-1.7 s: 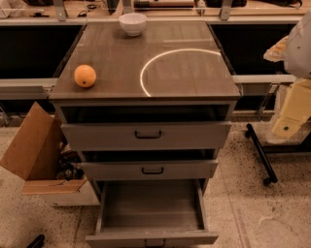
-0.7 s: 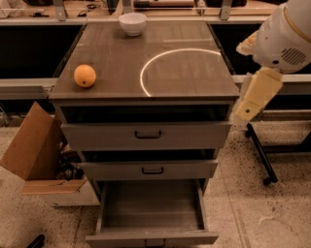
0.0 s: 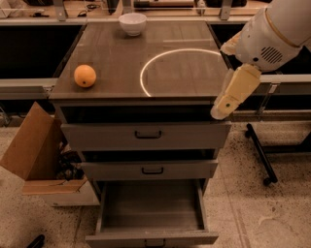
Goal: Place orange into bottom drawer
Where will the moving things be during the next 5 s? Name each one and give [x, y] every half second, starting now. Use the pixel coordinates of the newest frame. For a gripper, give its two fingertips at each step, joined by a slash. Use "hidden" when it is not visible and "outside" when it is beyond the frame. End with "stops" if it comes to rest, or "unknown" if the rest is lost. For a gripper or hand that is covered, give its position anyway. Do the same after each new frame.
robot gripper: [215, 115]/[221, 49] [193, 103]/[206, 44] [177, 94]/[193, 39] [164, 88]/[182, 37] [149, 82]/[168, 34] [131, 77]/[150, 33] [118, 78]/[136, 36] [107, 81]/[124, 40] [99, 84]/[115, 45] [92, 87]/[108, 48] [88, 89]/[103, 51]

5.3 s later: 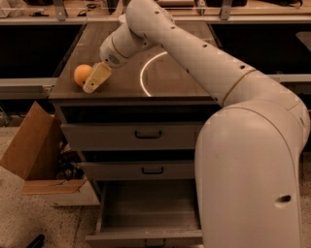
orange: [85, 76] [85, 76] [85, 76] [86, 75] [86, 73] [98, 75] [106, 79] [110, 93] [114, 106] [122, 124] [128, 132]
robot gripper: [86, 90]/[101, 52] [83, 91]/[97, 54] [80, 90]/[91, 57] [80, 86]/[88, 63] [81, 83]/[86, 63] [92, 87]/[99, 65] [100, 92]/[107, 67] [104, 106]/[111, 80] [108, 121]/[115, 94] [115, 139]/[122, 113] [122, 146]/[128, 121]

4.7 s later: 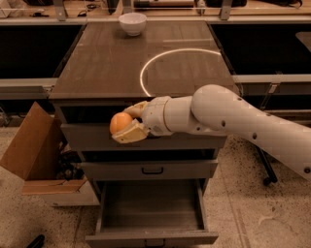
orange: [122, 124] [130, 136] [137, 146] [143, 155] [150, 164] [155, 174] [160, 184] [162, 191] [163, 193] [164, 196] [166, 200]
robot gripper: [115, 139]/[122, 113] [125, 150]/[131, 125] [133, 159]/[138, 135] [139, 168]/[144, 144] [145, 176]/[150, 154] [150, 186]/[155, 164] [155, 195]/[161, 174] [157, 201]/[163, 181] [158, 203]/[163, 184] [160, 206]/[164, 187] [162, 209]/[167, 191]

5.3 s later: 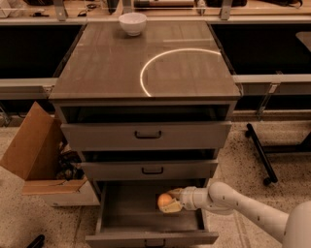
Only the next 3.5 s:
orange: [165, 201] [166, 204] [167, 206] [167, 207] [167, 206] [168, 207] [165, 217] [160, 224]
robot gripper: [162, 210]/[166, 193] [162, 212]/[167, 196] [162, 214]/[168, 198] [162, 214]/[169, 199] [163, 214]/[169, 199] [165, 212]/[174, 195] [166, 217]/[183, 191] [168, 219]/[188, 190]

